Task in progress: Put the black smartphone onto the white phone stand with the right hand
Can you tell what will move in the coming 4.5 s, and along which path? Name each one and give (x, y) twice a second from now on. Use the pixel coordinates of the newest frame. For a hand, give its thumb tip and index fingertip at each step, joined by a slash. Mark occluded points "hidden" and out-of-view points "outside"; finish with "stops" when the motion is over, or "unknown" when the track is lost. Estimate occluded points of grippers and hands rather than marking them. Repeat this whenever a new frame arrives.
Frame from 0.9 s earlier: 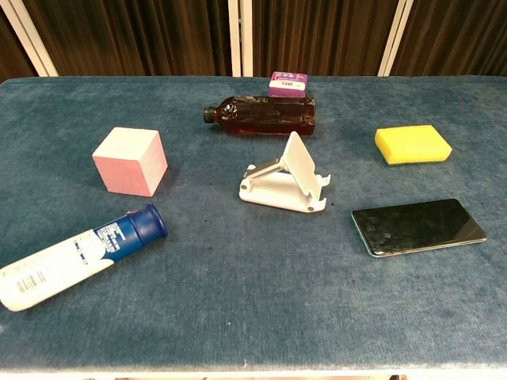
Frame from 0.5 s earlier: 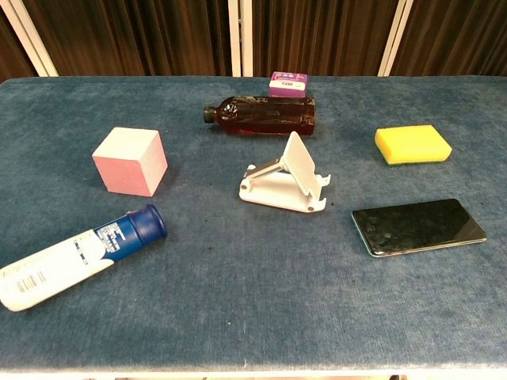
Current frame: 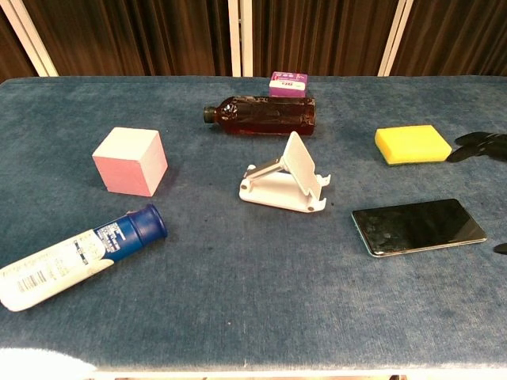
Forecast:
black smartphone: (418, 227) (418, 227) (419, 226) (420, 218) (409, 193) (376, 139) (319, 124) (302, 128) (294, 135) (293, 144)
right robot hand: (494, 249)/(448, 160) (407, 259)/(369, 195) (398, 257)/(366, 206) (397, 244)/(371, 196) (388, 211)/(368, 160) (360, 141)/(348, 87) (302, 115)/(302, 69) (285, 119)/(285, 74) (279, 127)/(281, 80) (281, 131)/(287, 78)

